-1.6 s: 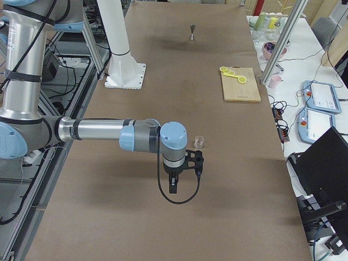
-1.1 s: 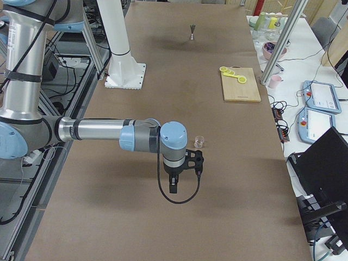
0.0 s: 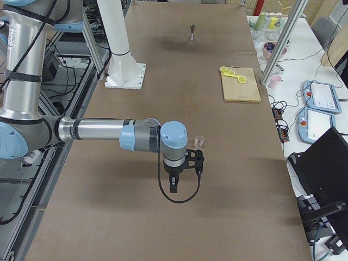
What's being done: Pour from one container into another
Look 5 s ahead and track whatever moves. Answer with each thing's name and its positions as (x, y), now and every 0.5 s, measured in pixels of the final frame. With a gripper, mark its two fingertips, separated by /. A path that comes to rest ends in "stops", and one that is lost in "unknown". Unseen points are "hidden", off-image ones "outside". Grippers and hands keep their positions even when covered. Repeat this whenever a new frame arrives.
robot's left gripper: outside outside outside outside outside outside outside/(213, 4) (206, 5)/(207, 10) (201, 9)/(202, 14) (198, 14)/(198, 20) (195, 19)/(195, 24)
robot's right gripper: (175, 169)/(174, 189) (175, 169)/(175, 189) (175, 169)/(174, 189) (175, 169)/(174, 189) (179, 169)/(181, 189) (182, 168)/(185, 188) (185, 164)/(190, 183) (186, 159)/(192, 178) (188, 157)/(195, 174) (189, 152)/(198, 168) (189, 146)/(199, 161)

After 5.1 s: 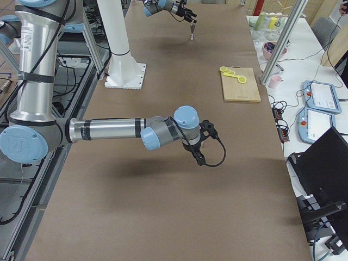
robot's left gripper: (195, 20)/(194, 25) (193, 25)/(192, 30) (193, 28)/(193, 33) (193, 29)/(193, 34) (193, 30)/(193, 35) (193, 31)/(193, 35) (194, 33)/(194, 35) (194, 33)/(194, 35) (194, 34)/(194, 35) stops
robot's right gripper: (189, 146)/(199, 160) (187, 139)/(199, 151) (192, 137)/(203, 149) (193, 134)/(204, 147) (195, 133)/(205, 144) (195, 134)/(206, 145) (194, 133)/(205, 144) (196, 132)/(206, 143) (197, 135)/(207, 146) (198, 136)/(208, 147) (197, 138)/(207, 149)

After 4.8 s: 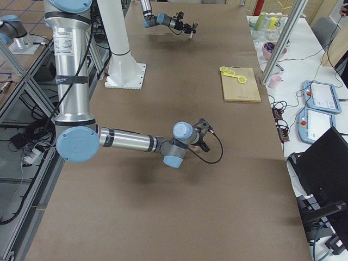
metal jigger: (192, 30) (193, 31) (193, 31) (194, 32) (198, 36) (201, 40) (204, 45) (205, 51) (204, 57) hidden hidden
robot's left gripper: (195, 32)/(195, 33) (196, 30)/(196, 32) (197, 31)/(197, 32) (196, 36)/(196, 37) (199, 37)/(199, 38) (203, 40)/(202, 42) (207, 49)/(205, 50) (209, 56)/(206, 57) (207, 62)/(205, 63) (205, 66)/(202, 67) (206, 70)/(203, 70)
robot's right gripper: (197, 137)/(207, 148) (196, 137)/(206, 147) (195, 137)/(205, 147) (197, 140)/(204, 146) (199, 139)/(204, 144) (198, 131)/(204, 135) (199, 120)/(207, 123) (202, 106)/(209, 109) (202, 95)/(209, 97) (204, 87)/(212, 90) (202, 81)/(209, 83)

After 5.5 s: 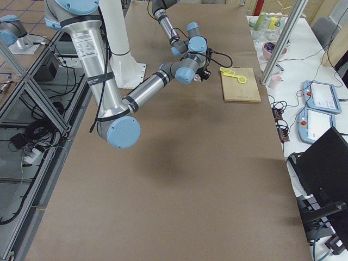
small clear glass cup: (198, 77) (199, 76) (200, 74) (201, 73) (200, 71) (200, 70) stops

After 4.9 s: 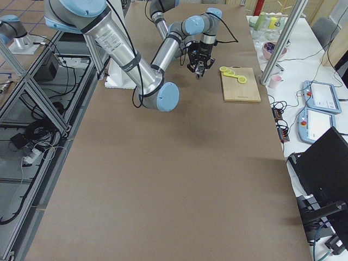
small clear glass cup: (200, 67) (199, 67) (199, 67) (198, 67) (198, 67) (198, 67) (199, 69) (201, 72) (200, 84) (199, 97) (199, 109)
metal jigger: (199, 72) (199, 72) (199, 72) (198, 72) (198, 72) (198, 72) (198, 71) (197, 71) (197, 64) (196, 56) (196, 48)
robot's left gripper: (202, 77)/(199, 78) (202, 77)/(199, 78) (201, 77)/(198, 78) (201, 77)/(198, 78) (201, 77)/(198, 78) (201, 77)/(198, 78) (201, 76)/(198, 77) (201, 76)/(198, 76) (200, 71)/(197, 72) (199, 64)/(196, 65) (198, 55)/(195, 56)
robot's right gripper: (195, 72)/(202, 74) (194, 72)/(201, 75) (193, 71)/(201, 74) (194, 71)/(201, 74) (193, 71)/(201, 73) (192, 71)/(199, 73) (194, 72)/(201, 74) (197, 76)/(205, 78) (197, 81)/(205, 83) (197, 95)/(205, 97) (195, 109)/(203, 112)

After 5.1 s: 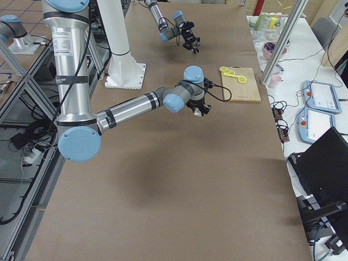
small clear glass cup: (198, 111) (197, 130) (193, 142) (190, 153) (190, 159) (195, 155) (200, 150) (201, 145) (202, 140) (202, 137) (201, 134)
metal jigger: (196, 47) (197, 39) (200, 33) (202, 27) (203, 24) (203, 24) (202, 25) (201, 25) stops
robot's left gripper: (198, 54)/(195, 55) (200, 42)/(198, 43) (204, 33)/(203, 35) (207, 27)/(206, 29) (205, 25)/(205, 26) (205, 26)/(205, 28) (205, 26)/(205, 28) (203, 26)/(203, 27) stops
robot's right gripper: (195, 111)/(203, 114) (194, 129)/(201, 133) (191, 142)/(197, 147) (185, 153)/(191, 159) (188, 156)/(193, 162) (193, 153)/(199, 159) (198, 146)/(203, 152) (198, 143)/(204, 148) (200, 138)/(206, 143) (199, 133)/(205, 138) (199, 132)/(204, 136)

